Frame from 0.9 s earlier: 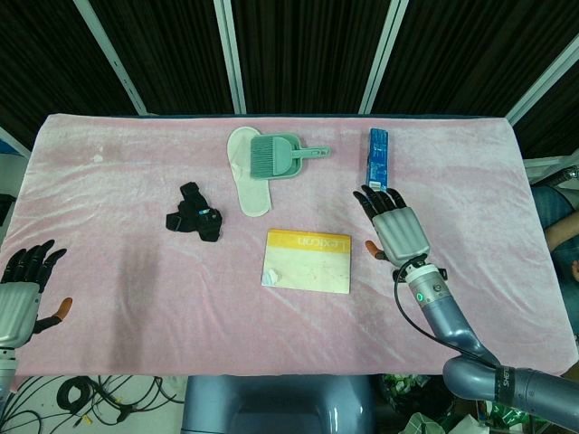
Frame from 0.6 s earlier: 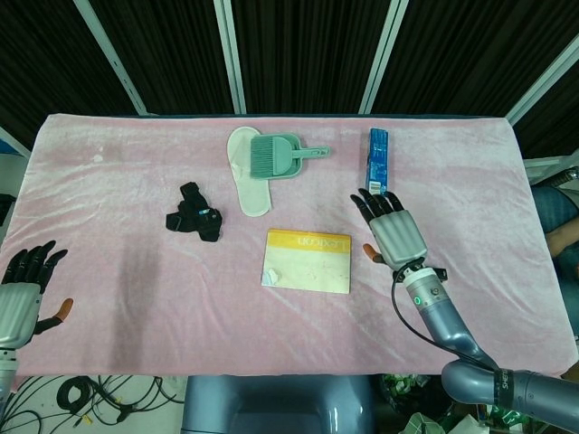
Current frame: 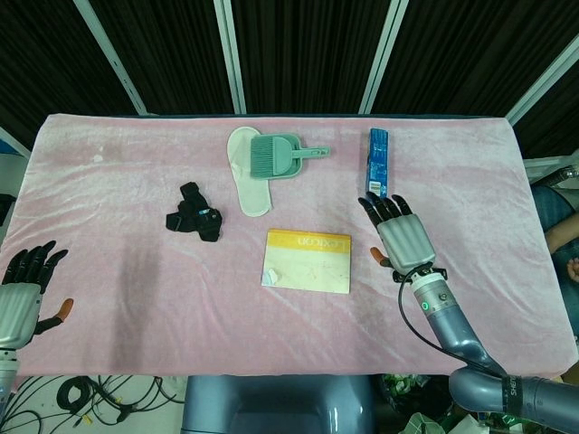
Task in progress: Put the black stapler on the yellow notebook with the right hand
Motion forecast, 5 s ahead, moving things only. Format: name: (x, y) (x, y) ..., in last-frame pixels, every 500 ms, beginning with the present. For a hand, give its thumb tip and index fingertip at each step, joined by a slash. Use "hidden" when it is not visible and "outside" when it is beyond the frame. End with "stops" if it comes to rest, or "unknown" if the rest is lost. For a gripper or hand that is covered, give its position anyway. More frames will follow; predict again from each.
black stapler: (420, 275) (420, 275) (420, 275) (420, 275) (420, 275) (415, 268) (386, 263) (339, 253) (318, 255) (311, 256) (312, 256)
right robot hand: (372, 249)/(358, 199) (380, 264)/(372, 212) (410, 281)/(407, 236) (418, 285)/(415, 249) (418, 280)/(415, 261) (413, 273)/(410, 258) (384, 268)/(381, 251) (338, 258)/(335, 241) (316, 259)/(313, 243) (309, 264)/(305, 235) (338, 263)/(336, 219)

